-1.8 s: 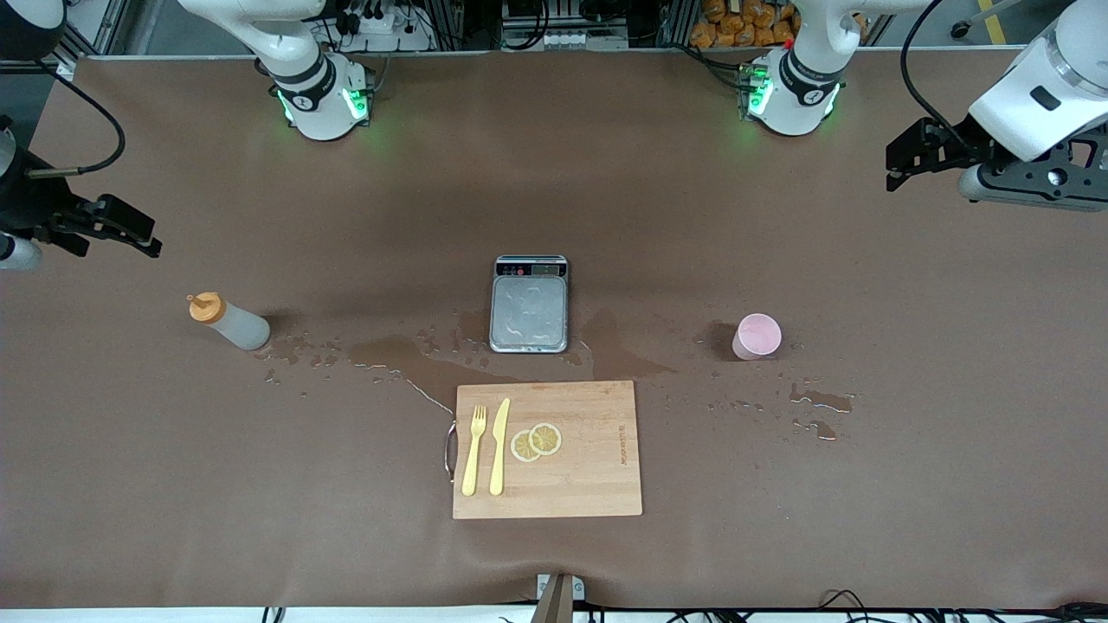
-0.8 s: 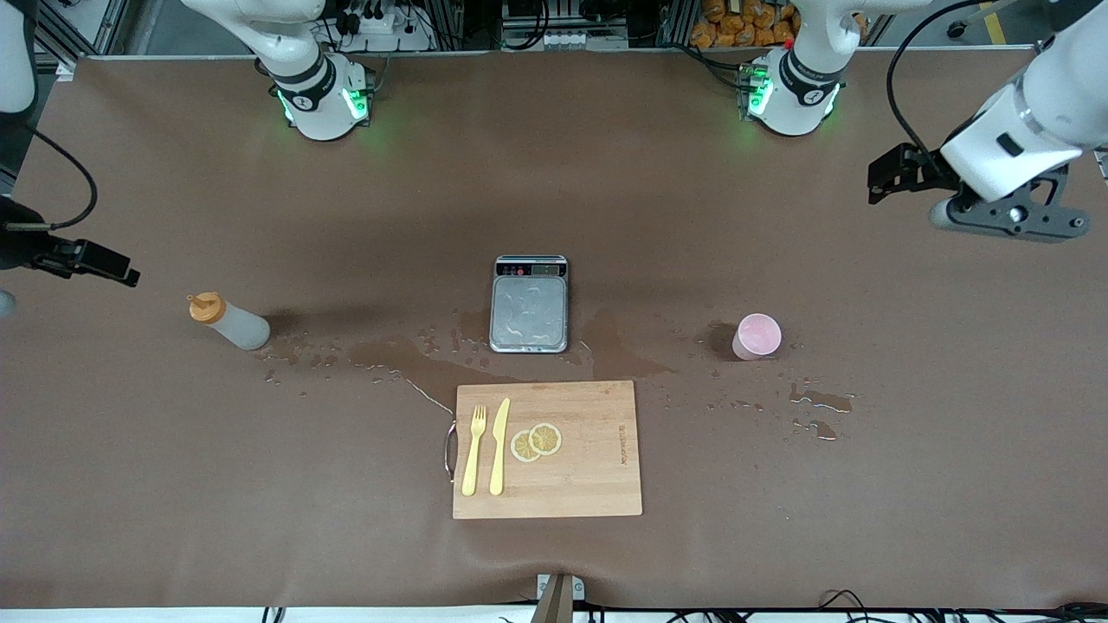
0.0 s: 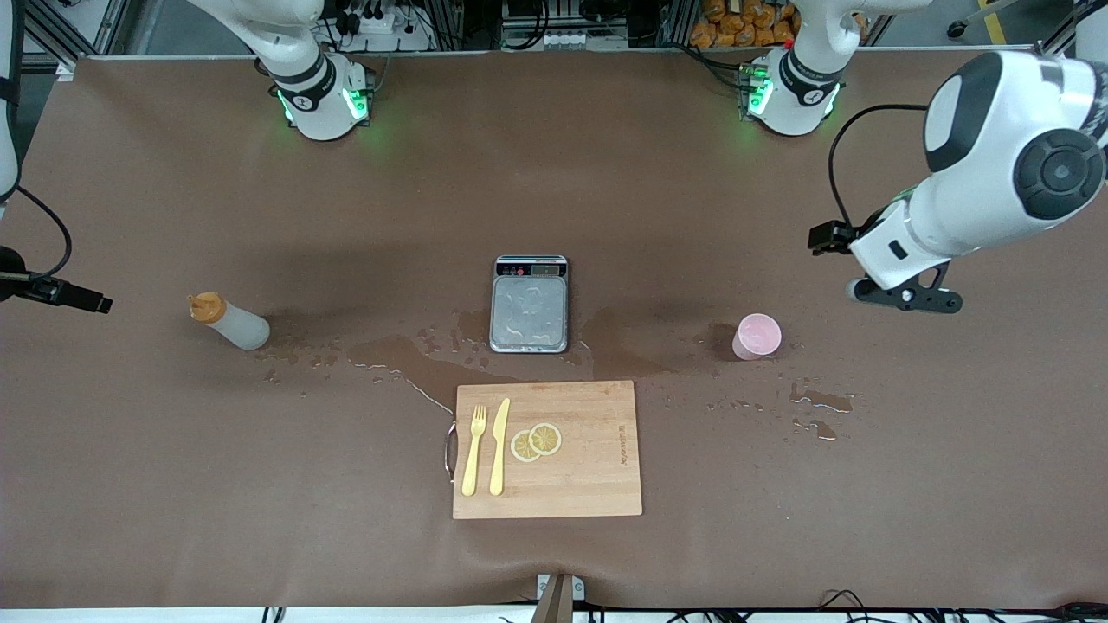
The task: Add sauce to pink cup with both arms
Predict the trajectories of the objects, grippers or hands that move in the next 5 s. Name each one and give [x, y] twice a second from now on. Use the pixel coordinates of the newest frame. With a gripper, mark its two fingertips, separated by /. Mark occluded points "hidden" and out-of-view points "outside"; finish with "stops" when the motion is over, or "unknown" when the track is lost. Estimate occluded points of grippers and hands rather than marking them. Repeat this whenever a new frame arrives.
pink cup: [757, 337] [757, 337] [757, 337] [757, 337] [757, 337] [756, 337] [752, 342] [722, 344] [639, 312] [570, 298] [532, 295]
robot's left gripper: [817, 251]/[875, 259] [790, 287]/[843, 294] [770, 315]/[819, 321] [760, 331]/[806, 338] [757, 333]/[798, 338] [767, 335]/[776, 336] [773, 343]/[774, 343] [740, 346]/[742, 346] [653, 309]/[655, 309] [585, 291]/[586, 291] [549, 291]/[551, 291]
robot's right gripper: [50, 292]/[106, 306] [39, 291]/[88, 309] [54, 284]/[72, 317] [109, 300]/[118, 335] [144, 307]/[146, 344] [194, 301]/[192, 343] [216, 300]/[213, 342] [227, 297]/[226, 339] [240, 300]/[240, 343] [246, 308]/[246, 333] [251, 312]/[252, 334]

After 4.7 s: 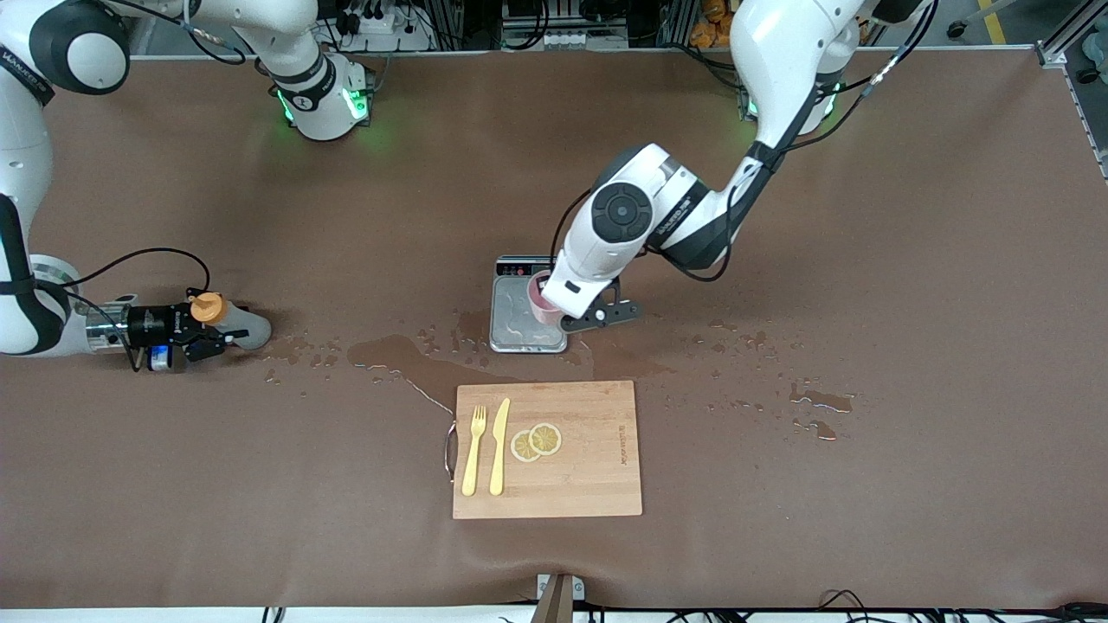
pink cup: [547, 298] [527, 294] stops
sauce bottle with orange cap: [234, 322] [241, 329] [255, 340] [271, 346] [303, 337] [335, 329] [366, 318] [392, 301] [418, 285] hidden hidden
robot's left gripper: [566, 293]/[567, 292] [546, 289]/[548, 289] [543, 289]/[545, 289] [532, 290]/[549, 287] [514, 297]/[561, 289] [552, 306]/[604, 300] [670, 341]/[725, 337] [746, 324]/[804, 327] [791, 286]/[851, 292] [850, 230]/[917, 234] [882, 204]/[954, 215]
robot's right gripper: [248, 310]/[248, 331] [253, 316]/[255, 340] [271, 326]/[274, 352] [286, 335]/[290, 362] [311, 338]/[314, 366] [340, 319]/[343, 349] [375, 299]/[375, 328] [403, 282]/[400, 310] [411, 262]/[407, 289] [413, 249]/[408, 274] [405, 249]/[400, 273]

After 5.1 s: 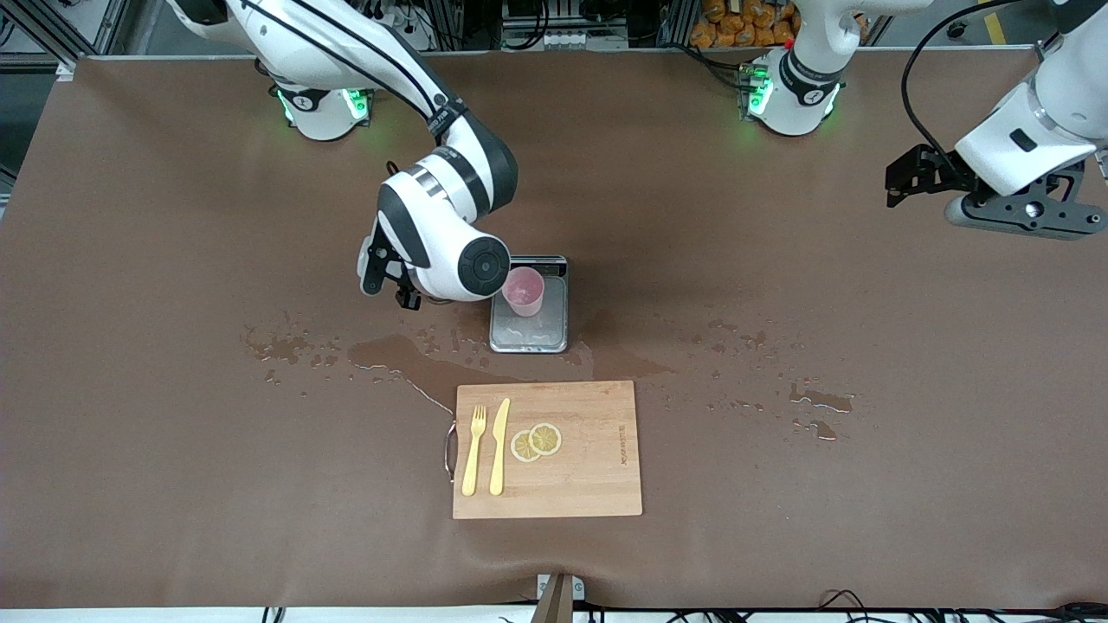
sauce bottle with orange cap: hidden hidden hidden [393, 298] [345, 304] [285, 302] [249, 299] [240, 308] [243, 312] stops
robot's right gripper: [404, 253]/[399, 277] [404, 260]/[399, 281] [403, 265]/[398, 285] [381, 276]/[378, 298] [341, 286]/[342, 311] [288, 285]/[295, 311] [261, 284]/[269, 308] [253, 293]/[260, 315] [257, 299]/[262, 321] [257, 299]/[261, 323] [252, 297]/[257, 330]

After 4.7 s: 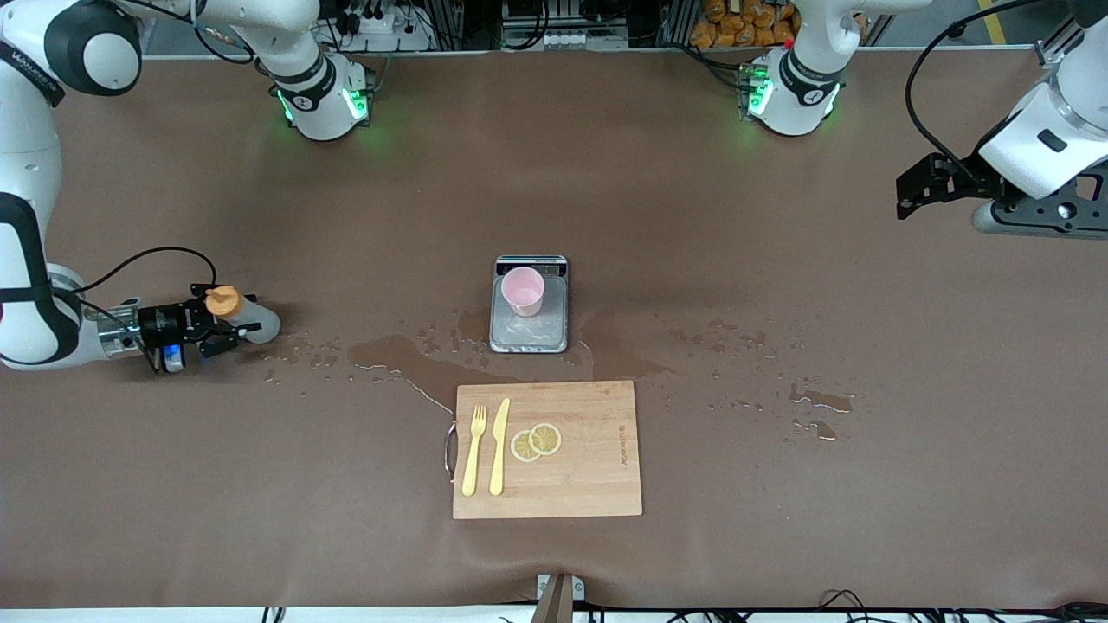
robot's right gripper: [255, 298]/[260, 324] [246, 296]/[252, 337] [214, 304]/[221, 349] [189, 313]/[200, 361] [193, 308]/[215, 354] [200, 293]/[234, 337] [163, 269]/[207, 305] [103, 247]/[157, 268] [70, 239]/[134, 249] [47, 247]/[123, 255] [45, 246]/[121, 254]

